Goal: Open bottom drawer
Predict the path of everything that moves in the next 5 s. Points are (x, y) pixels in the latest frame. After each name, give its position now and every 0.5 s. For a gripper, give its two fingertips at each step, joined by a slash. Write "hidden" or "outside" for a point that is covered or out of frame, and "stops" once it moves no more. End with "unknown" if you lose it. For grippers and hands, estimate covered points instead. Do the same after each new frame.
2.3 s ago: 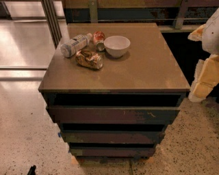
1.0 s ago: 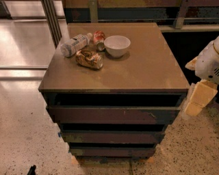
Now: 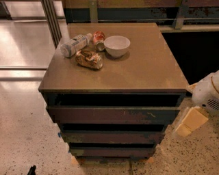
robot gripper with yellow fingers: (175, 136)/(187, 89) (163, 154)/(179, 113) (156, 163)/(175, 126) (151, 166)/(172, 133) (143, 170)/(165, 140) (137, 170)/(160, 145) (136, 170)/(160, 147) (131, 171)/(156, 152) (128, 171)/(152, 157) (126, 169)/(148, 157) (130, 163)/(143, 156)

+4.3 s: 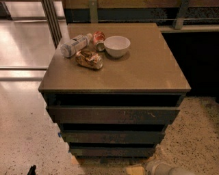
robot gripper with yellow fingers: (125, 170)/(149, 158) (129, 165)/(145, 157) (134, 160)/(139, 158) (137, 157)/(139, 157) (137, 155)/(139, 155) (136, 153)/(138, 152) (135, 149)/(137, 149) (133, 145)/(135, 144) stops

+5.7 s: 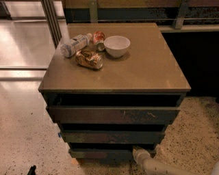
dark gray drawer: (112, 151) (112, 153) (112, 154) (112, 156) (112, 158) (112, 160) (112, 161) (112, 162) stops
robot gripper with yellow fingers: (133, 147)/(135, 146) (134, 148)/(135, 148) (133, 150)/(135, 150) (133, 154)/(134, 153) (133, 157)/(134, 156) (133, 159)/(134, 159) (134, 162)/(135, 162) (135, 165)/(136, 164) (137, 168)/(138, 167) (136, 163)/(138, 162) (136, 158)/(137, 158)

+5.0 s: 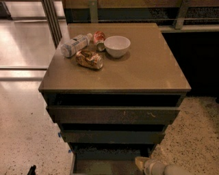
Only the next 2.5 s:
robot gripper with yellow fingers: (136, 158)/(137, 158) (142, 155)/(144, 155) (147, 155)/(149, 154) (150, 155)/(152, 153) (153, 157)/(162, 153) (156, 160)/(175, 152)

